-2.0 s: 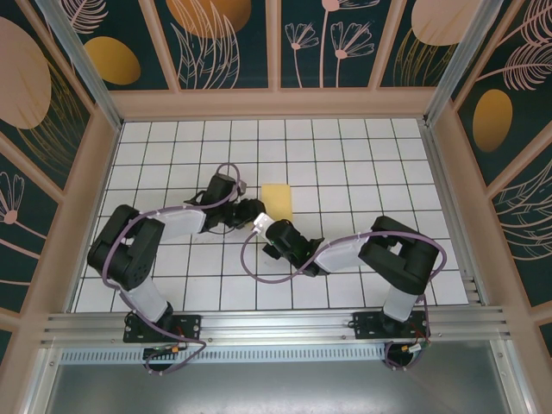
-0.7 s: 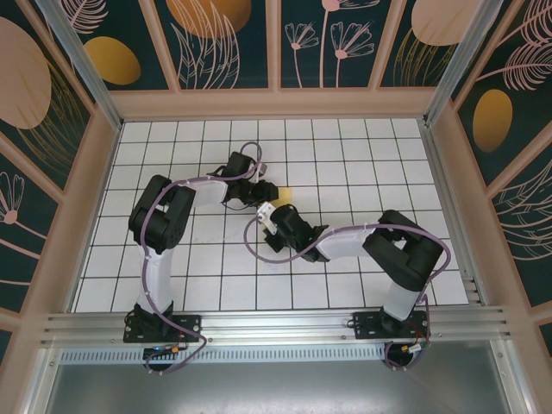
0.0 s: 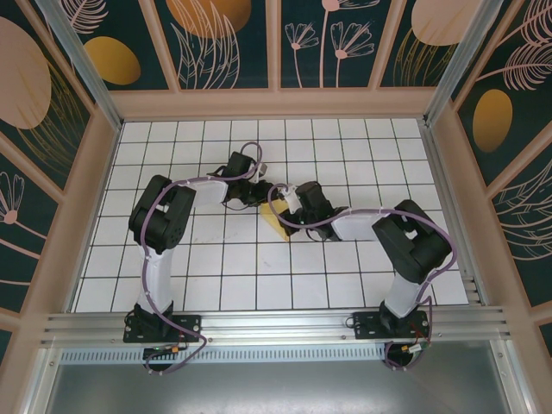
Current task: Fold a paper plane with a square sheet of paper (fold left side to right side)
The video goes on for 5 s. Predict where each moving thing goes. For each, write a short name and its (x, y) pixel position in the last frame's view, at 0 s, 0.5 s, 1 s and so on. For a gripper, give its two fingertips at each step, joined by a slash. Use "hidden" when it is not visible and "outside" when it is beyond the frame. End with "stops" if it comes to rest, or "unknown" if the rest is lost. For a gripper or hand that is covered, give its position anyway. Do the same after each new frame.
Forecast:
robot's left gripper: (272, 200)/(278, 198) (272, 200)/(278, 198) (273, 200)/(278, 198) (273, 200)/(278, 198) (267, 192)/(277, 189) (263, 206)/(268, 204) (272, 216)/(277, 214) (270, 217)/(274, 216) stops
robot's right gripper: (280, 217)/(280, 217) (284, 218)/(284, 218) (285, 218)/(285, 218) (284, 218)/(285, 218) (284, 218)/(285, 218) (284, 218)/(284, 218) (283, 218)/(283, 217) (282, 217)/(283, 217) (280, 216)/(285, 215) (279, 216)/(286, 214) (271, 232)/(278, 231)

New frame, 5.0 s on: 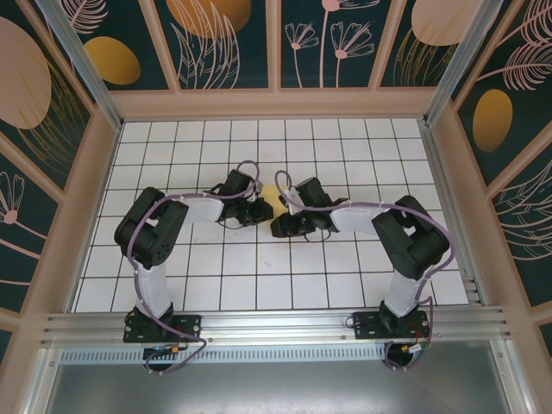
robot's left gripper: (270, 218)/(273, 217) (270, 218)/(273, 217) (270, 218)/(273, 217) (270, 218)/(273, 217) (270, 218)/(273, 217) (271, 214)/(272, 213) (276, 226)/(277, 226) (277, 228)/(277, 227) (273, 221)/(273, 221) (264, 208)/(264, 208) (241, 195)/(246, 192)
robot's right gripper: (271, 232)/(278, 231) (273, 235)/(279, 234) (278, 240)/(282, 239) (277, 224)/(278, 224) (282, 234)/(282, 234) stops

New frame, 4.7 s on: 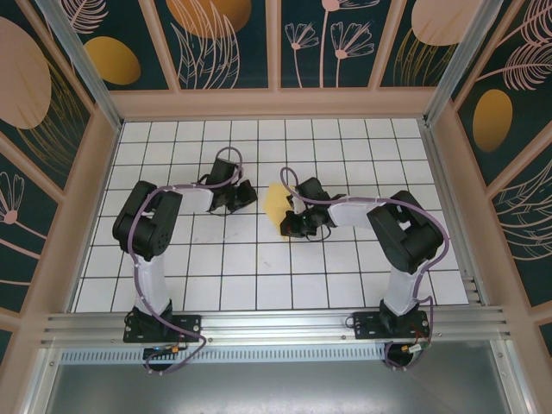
robot's left gripper: (255, 198)/(255, 198) (237, 195)/(244, 192) (257, 219)/(266, 213) (266, 213)/(274, 208) (270, 209)/(274, 207) (271, 208)/(273, 206) (272, 205)/(276, 203) stops
robot's right gripper: (283, 234)/(284, 234) (294, 223)/(300, 223) (294, 211)/(307, 210) (296, 212)/(307, 212) (297, 212)/(308, 212) (285, 216)/(301, 212) (281, 225)/(297, 220) (282, 222)/(300, 215) (278, 221)/(296, 214) (275, 224)/(293, 216) (279, 219)/(301, 211)

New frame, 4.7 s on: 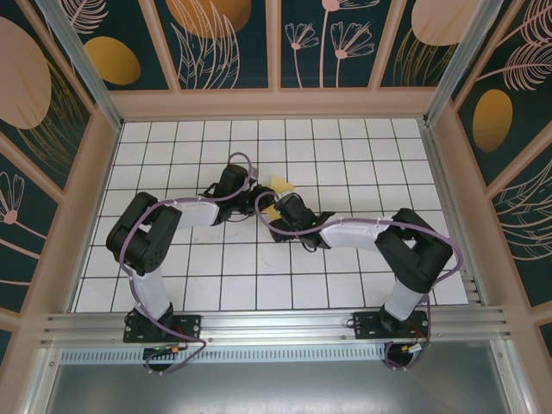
robot's left gripper: (273, 202)/(277, 199) (275, 201)/(276, 200) (282, 201)/(282, 201) (281, 204)/(281, 204) (281, 204)/(281, 203) (281, 204)/(281, 204) (273, 205)/(281, 199) (260, 197)/(269, 191) (275, 215)/(280, 211) (281, 211)/(287, 207) (283, 211)/(290, 207)
robot's right gripper: (276, 226)/(295, 218) (282, 220)/(303, 212) (310, 216)/(326, 212) (293, 229)/(311, 222) (287, 225)/(302, 218) (289, 225)/(299, 220) (291, 225)/(295, 222) (292, 228)/(296, 226) stops

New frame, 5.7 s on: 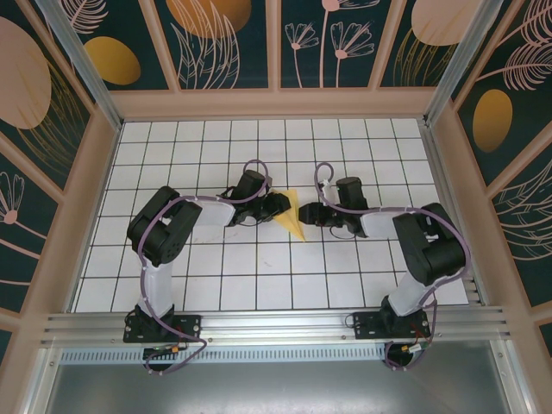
robot's right gripper: (297, 214)/(304, 215) (296, 218)/(297, 218) (298, 218)/(298, 218) (300, 218)/(301, 218) (300, 219)/(300, 219) (298, 219)/(299, 219) (298, 219)/(299, 219) (298, 219)/(299, 219) (300, 211)/(306, 212) (291, 226)/(296, 227) (294, 229)/(299, 230)

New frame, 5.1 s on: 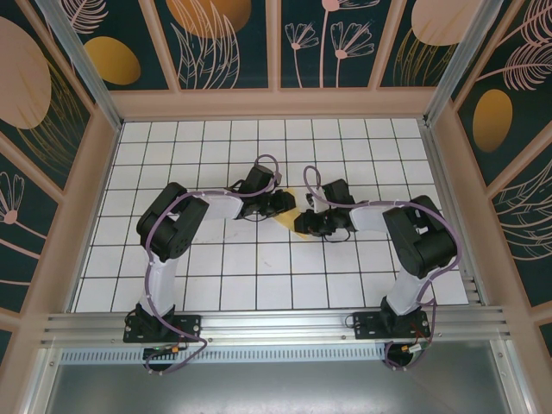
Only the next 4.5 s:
robot's left gripper: (289, 208)/(294, 206) (288, 208)/(294, 205) (288, 208)/(294, 205) (288, 207)/(294, 204) (277, 195)/(283, 192) (250, 179)/(257, 177) (289, 212)/(294, 211) (295, 220)/(299, 219) stops
robot's right gripper: (294, 229)/(299, 230) (305, 243)/(308, 244) (296, 226)/(299, 227) (298, 232)/(300, 232) stops

